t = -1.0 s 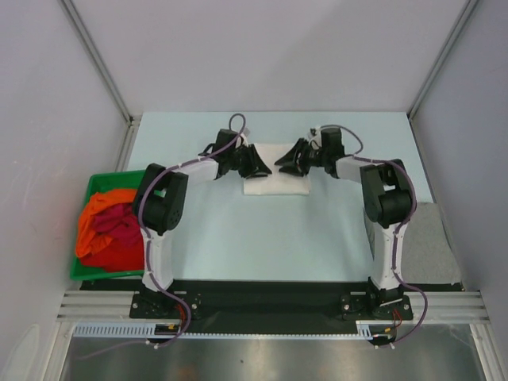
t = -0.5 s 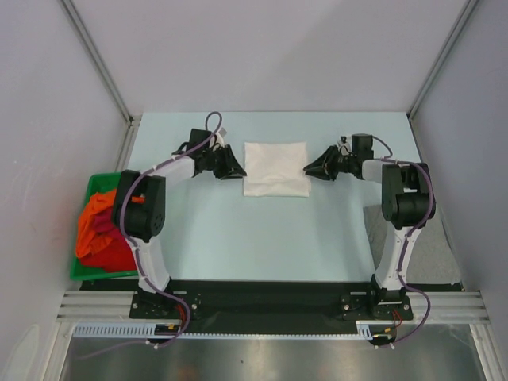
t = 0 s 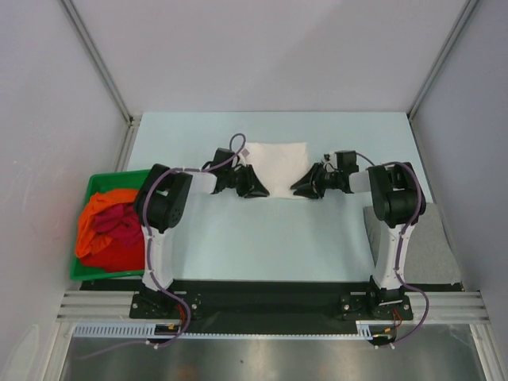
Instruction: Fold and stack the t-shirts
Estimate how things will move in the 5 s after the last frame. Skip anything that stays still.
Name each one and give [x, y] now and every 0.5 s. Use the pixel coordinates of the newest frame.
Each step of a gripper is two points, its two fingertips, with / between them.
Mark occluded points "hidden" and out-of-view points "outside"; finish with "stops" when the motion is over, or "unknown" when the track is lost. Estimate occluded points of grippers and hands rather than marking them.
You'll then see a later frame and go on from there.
folded white t-shirt: [276, 170] [276, 170] [276, 170] [276, 170] [276, 169] [275, 168] [272, 168] [279, 173] [286, 178] [303, 183] [346, 188]
robot's left gripper: [266, 194]/[268, 193] [250, 196]/[253, 194] [281, 210]/[286, 199] [294, 202]/[297, 191] [296, 195]/[296, 194] [293, 190]/[293, 190] [287, 187]/[287, 187] [286, 190]/[286, 190] [289, 202]/[291, 199] [240, 213]/[245, 213] [225, 224]/[231, 226]
robot's right gripper: [292, 187]/[295, 192] [311, 179]/[317, 186] [316, 167]/[329, 178] [324, 161]/[339, 173] [320, 155]/[338, 166] [308, 161]/[320, 174] [290, 167]/[301, 181] [290, 160]/[297, 174] [298, 172]/[298, 173] [331, 178]/[332, 179] [377, 173]/[377, 173]

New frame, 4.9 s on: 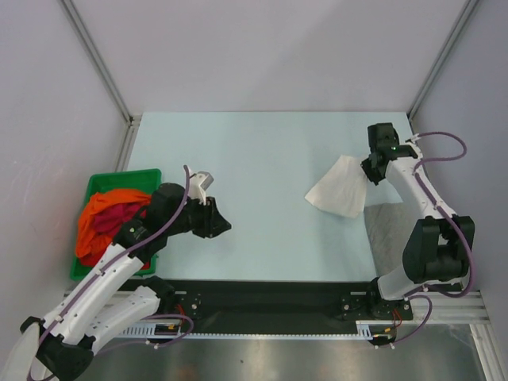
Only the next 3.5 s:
folded white t-shirt: [341, 187] [377, 190] [405, 192] [411, 200] [414, 225] [416, 240] stops
robot's left gripper: [225, 223]/[230, 225] [228, 226]/[234, 229] [234, 231]/[239, 233] stops
robot's right gripper: [371, 175]/[371, 175] [411, 165]/[411, 165] [437, 170]/[437, 170] [442, 183]/[442, 183] [442, 225]/[442, 225] [440, 251]/[441, 252] [437, 227]/[448, 244] [314, 184]/[330, 191]

